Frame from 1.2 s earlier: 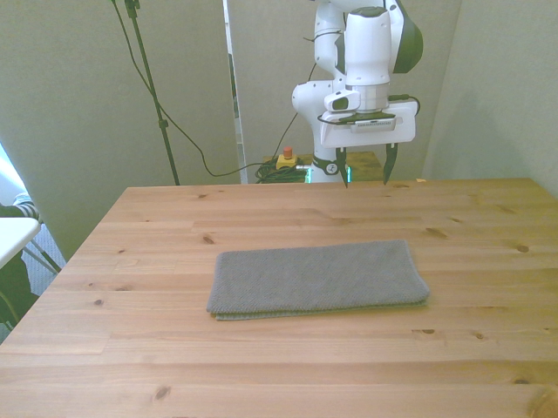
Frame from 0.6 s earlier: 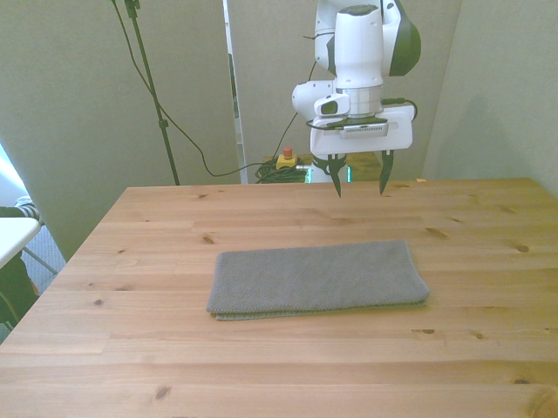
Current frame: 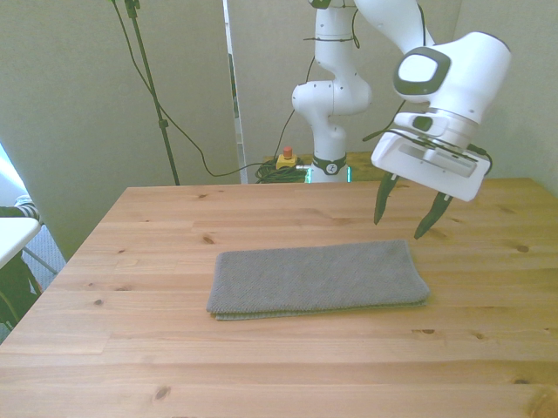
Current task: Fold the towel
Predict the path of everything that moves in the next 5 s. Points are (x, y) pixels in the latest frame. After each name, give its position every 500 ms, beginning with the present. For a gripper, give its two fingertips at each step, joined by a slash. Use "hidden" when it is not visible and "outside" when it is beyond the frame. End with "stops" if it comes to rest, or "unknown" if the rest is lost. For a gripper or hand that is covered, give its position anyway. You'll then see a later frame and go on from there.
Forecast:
gray towel: (316, 280) (316, 280) (316, 280) (316, 280) (316, 280) (316, 280) (313, 278) (310, 276) (301, 273) (269, 266) (233, 273)
gripper: (380, 221)/(417, 236) (401, 240)/(431, 263) (401, 250)/(430, 274) (382, 250)/(410, 275) (381, 253)/(410, 276) (386, 259)/(414, 278) (395, 266)/(408, 275) (399, 261)/(399, 262) (363, 225)/(364, 225) (275, 203)/(275, 203) (205, 231)/(205, 231)

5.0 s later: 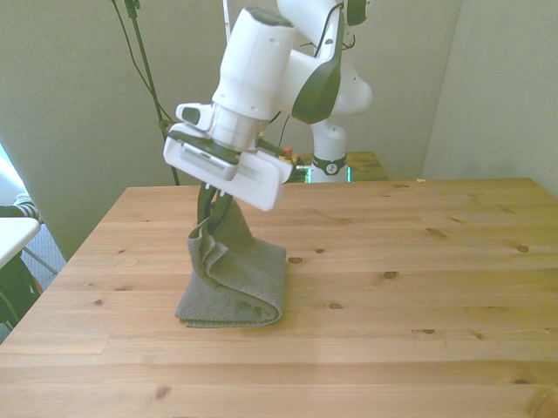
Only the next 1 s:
gray towel: (233, 273) (223, 284) (221, 288)
gripper: (205, 231)/(205, 231) (186, 256)/(186, 256) (173, 250)/(186, 256)

